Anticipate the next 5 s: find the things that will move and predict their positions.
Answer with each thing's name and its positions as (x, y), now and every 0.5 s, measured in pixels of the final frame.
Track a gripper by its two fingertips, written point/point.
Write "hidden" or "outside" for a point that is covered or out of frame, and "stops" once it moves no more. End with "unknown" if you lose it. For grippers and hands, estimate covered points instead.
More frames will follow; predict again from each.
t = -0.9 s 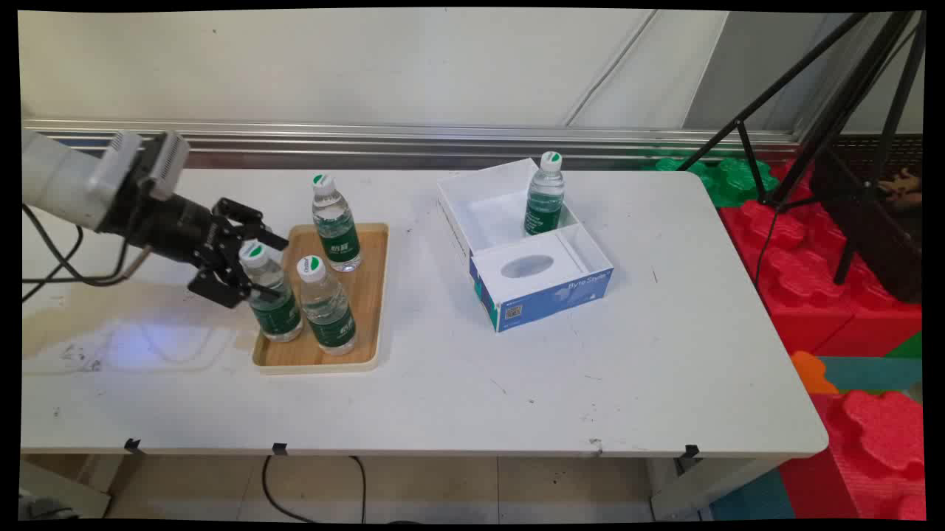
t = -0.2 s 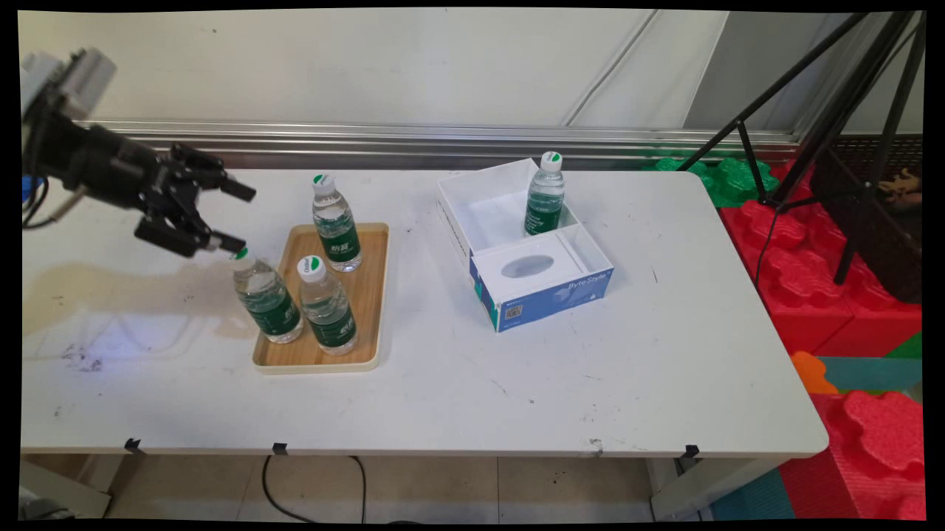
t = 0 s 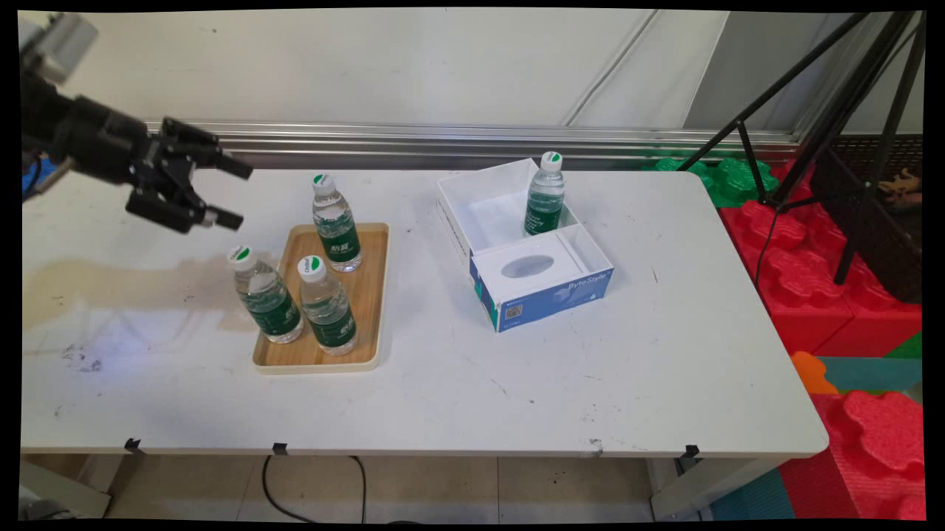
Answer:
green-label water bottle: (545, 199) (545, 199) (545, 199) (545, 199) (545, 199) (545, 199) (545, 199) (544, 199) (545, 196) (544, 193) (531, 178)
black robot gripper: (239, 223)/(250, 173) (286, 160)/(291, 114) (356, 125)/(353, 83) (411, 149)/(404, 109) (466, 172)/(455, 136) (518, 194)/(503, 161) (534, 205)/(523, 171) (547, 211)/(538, 177) (555, 212)/(546, 182) (553, 209)/(544, 180) (539, 191)/(532, 165)

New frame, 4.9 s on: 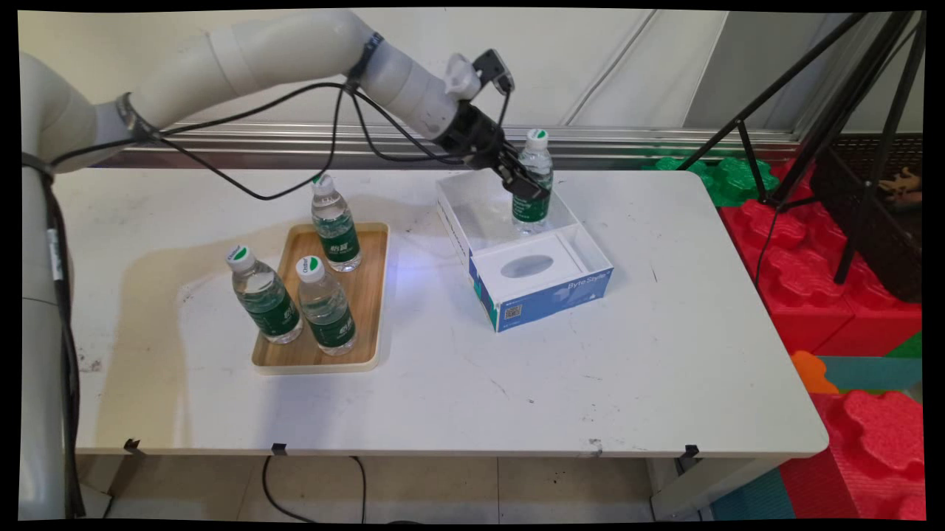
green-label water bottle: (533, 181) (514, 157) (489, 129) (440, 94) (362, 77) (277, 82) (233, 111) (237, 151) (248, 193) (264, 204) (280, 215)
black robot gripper: (542, 195)/(534, 168) (522, 169)/(515, 144) (498, 141)/(490, 116) (450, 109)/(444, 81) (373, 88)/(371, 60) (287, 93)/(288, 63) (244, 128)/(247, 96) (247, 168)/(250, 136) (255, 208)/(260, 177) (270, 220)/(274, 190) (285, 232)/(288, 202)

